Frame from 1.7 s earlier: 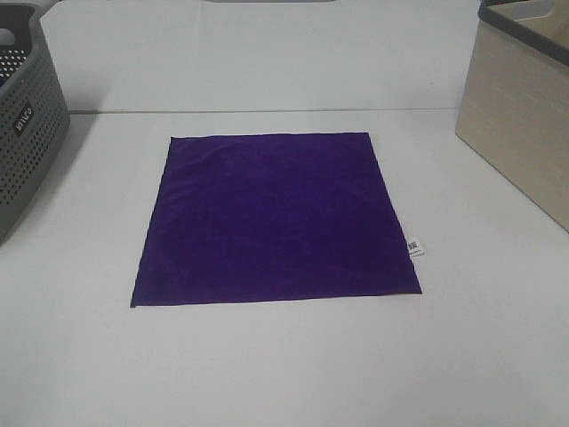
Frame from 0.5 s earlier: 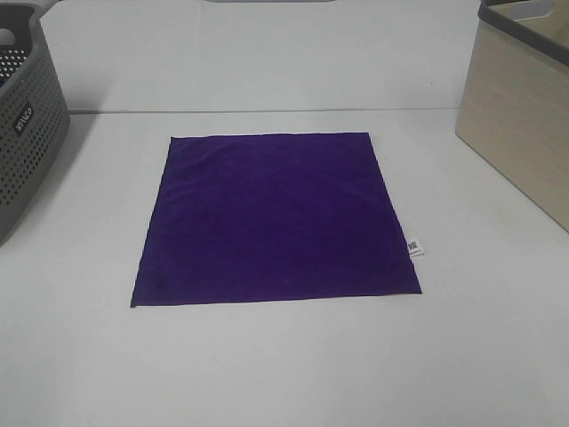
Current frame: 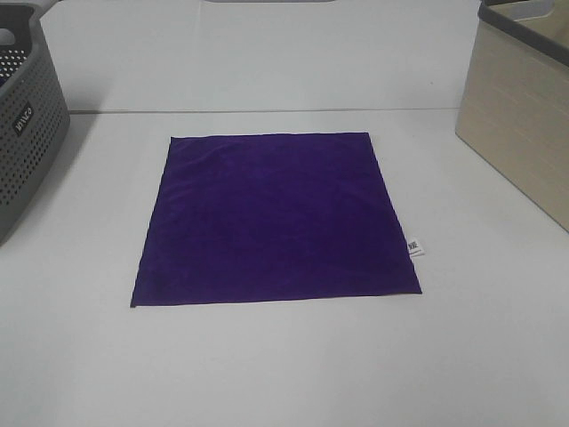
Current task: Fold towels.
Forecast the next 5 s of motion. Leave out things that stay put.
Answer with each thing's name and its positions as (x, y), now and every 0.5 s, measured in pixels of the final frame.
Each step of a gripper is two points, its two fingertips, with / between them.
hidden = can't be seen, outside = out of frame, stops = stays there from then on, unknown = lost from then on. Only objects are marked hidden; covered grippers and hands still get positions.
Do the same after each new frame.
left gripper: outside outside outside outside outside outside (107, 243)/(48, 256) (126, 261)/(69, 278) (125, 256)/(67, 273) (135, 249)/(79, 270) (158, 251)/(102, 271)
right gripper: outside outside outside outside outside (502, 139)/(551, 173) (470, 169)/(504, 205) (466, 189)/(503, 222) (462, 208)/(503, 240) (420, 249)/(465, 277) (401, 248)/(446, 274)

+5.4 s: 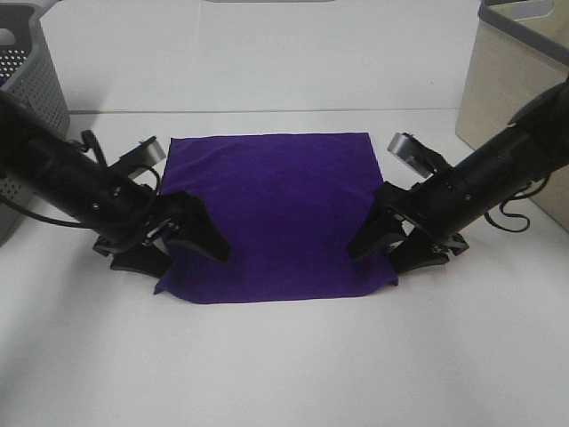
purple towel: (276, 220) (284, 219) (279, 222) (278, 179) (281, 150) (277, 167) (277, 167) (277, 166) (269, 167) (257, 169) (244, 171)
left gripper: (227, 255)/(172, 271) (223, 288)/(215, 290) (192, 276)/(185, 279) (196, 166)/(190, 170) (201, 133)/(195, 135) (204, 155)/(193, 157) (188, 142)/(144, 149) (197, 151)/(154, 167) (209, 154)/(177, 168) (214, 148)/(195, 157) (219, 142)/(212, 145)
right gripper: (352, 254)/(393, 268) (363, 272)/(369, 275) (369, 262)/(375, 265) (363, 157)/(370, 160) (348, 95)/(354, 98) (344, 149)/(354, 151) (339, 132)/(385, 134) (353, 93)/(411, 93) (358, 60)/(421, 65) (357, 30)/(421, 42) (356, 1)/(421, 19)

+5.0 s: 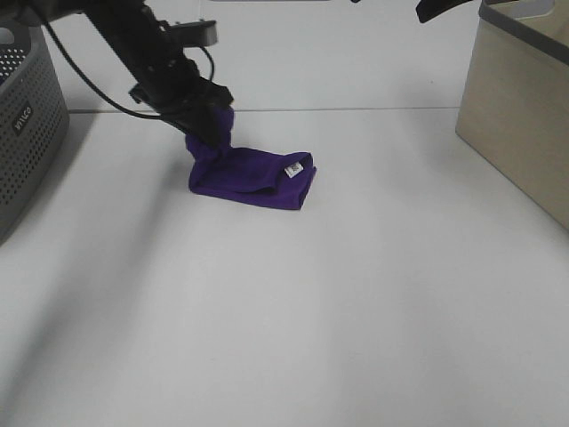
purple towel: (244, 171) (256, 171) (268, 172) (276, 173) stops
left gripper: (219, 142)/(212, 145) (185, 96)/(155, 91) (151, 50)/(97, 38) (129, 20)/(59, 2) outside outside outside outside outside outside outside
right gripper: (356, 1)/(421, 19) (396, 1)/(457, 13) (436, 0)/(492, 8) (438, 15)/(502, 20) (303, 69)/(360, 62) (245, 140)/(273, 130) (275, 157)/(301, 148) (319, 144)/(352, 135) (251, 151)/(257, 152) (266, 182)/(272, 183) (310, 141)/(326, 140)

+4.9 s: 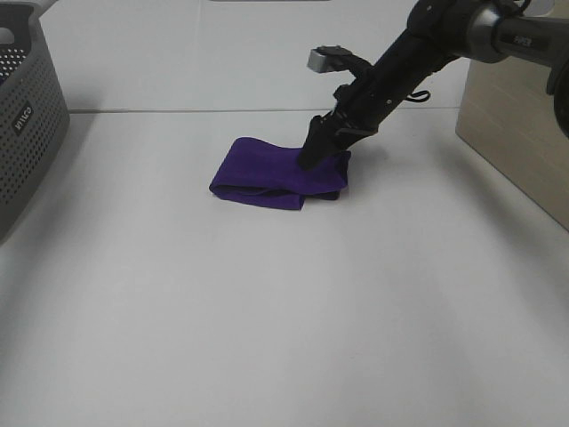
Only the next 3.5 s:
right gripper: (302, 165)/(309, 166) (328, 81)/(370, 75) outside outside outside outside outside outside

